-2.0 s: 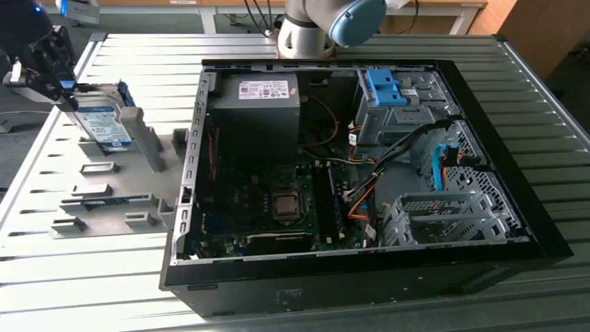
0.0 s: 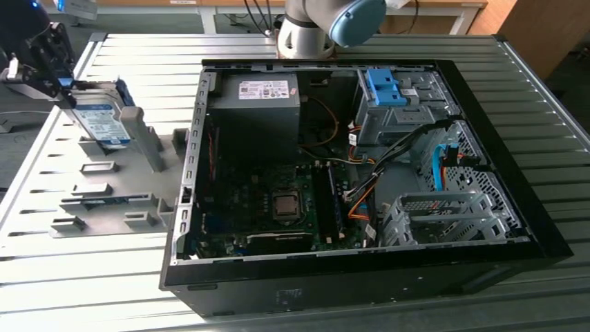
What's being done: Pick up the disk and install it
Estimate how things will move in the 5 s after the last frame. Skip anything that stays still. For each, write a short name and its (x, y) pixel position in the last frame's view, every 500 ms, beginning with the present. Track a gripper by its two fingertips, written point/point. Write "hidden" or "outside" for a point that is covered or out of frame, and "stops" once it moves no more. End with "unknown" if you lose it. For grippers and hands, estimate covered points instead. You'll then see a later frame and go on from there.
hard disk in blue caddy: (106, 113) (104, 111) (101, 108) (99, 105) (96, 101) (93, 97) (89, 92) (87, 87) (86, 87) (84, 84) (81, 79)
black robot gripper: (69, 107)/(74, 93) (66, 104)/(71, 90) (63, 100)/(68, 86) (60, 97)/(66, 83) (57, 93)/(63, 79) (53, 88)/(58, 74) (48, 81)/(54, 68) (44, 76)/(51, 63) (44, 75)/(50, 62) (41, 72)/(47, 59) (37, 66)/(43, 53)

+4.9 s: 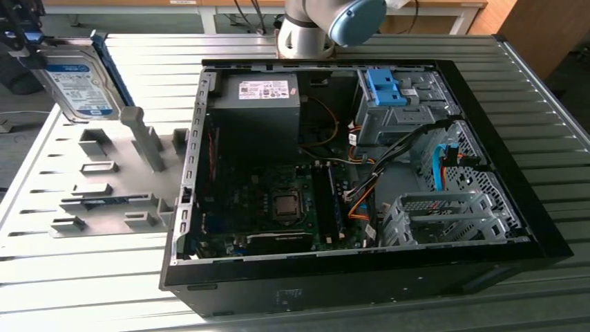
hard disk in blue caddy: (82, 80) (79, 76) (77, 72) (75, 69) (72, 65) (69, 61) (66, 57) (63, 53) (60, 49) (57, 43) (53, 37)
black robot gripper: (38, 67)/(44, 54) (34, 62)/(40, 49) (31, 58)/(38, 45) (29, 55)/(35, 42) (25, 50)/(32, 37) (22, 45)/(28, 32) (18, 39)/(25, 27) (14, 34)/(21, 22) (10, 29)/(17, 17) (6, 22)/(13, 10) (3, 18)/(10, 6)

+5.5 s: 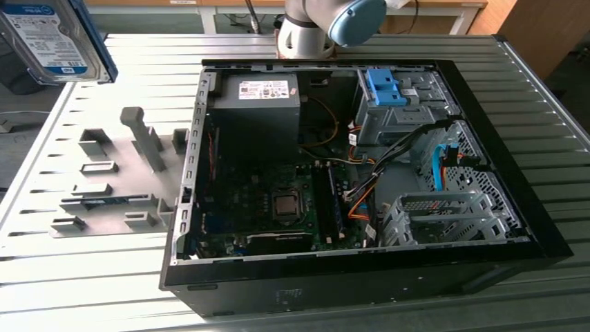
hard disk in blue caddy: (50, 31) (45, 23) (41, 16) (36, 8) (35, 7) (35, 6) (35, 6) (37, 6) (39, 6) (41, 6) (44, 6)

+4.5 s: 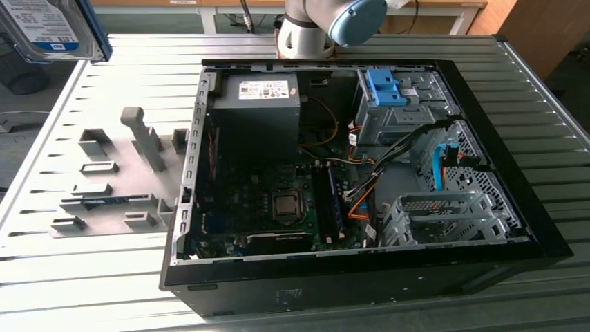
hard disk in blue caddy: (41, 6) (44, 6) (47, 6) (50, 6) (54, 6) (60, 6) (64, 6) (68, 6) (73, 6) (77, 6) (81, 6)

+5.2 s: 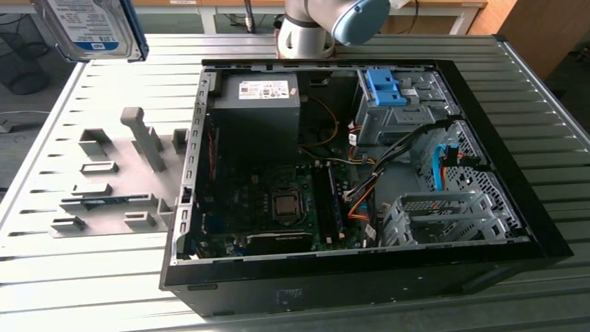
hard disk in blue caddy: (83, 6) (94, 6) (104, 6) (115, 6) (125, 6) (135, 6) (145, 6) (161, 5) (178, 5) (195, 5) (213, 5)

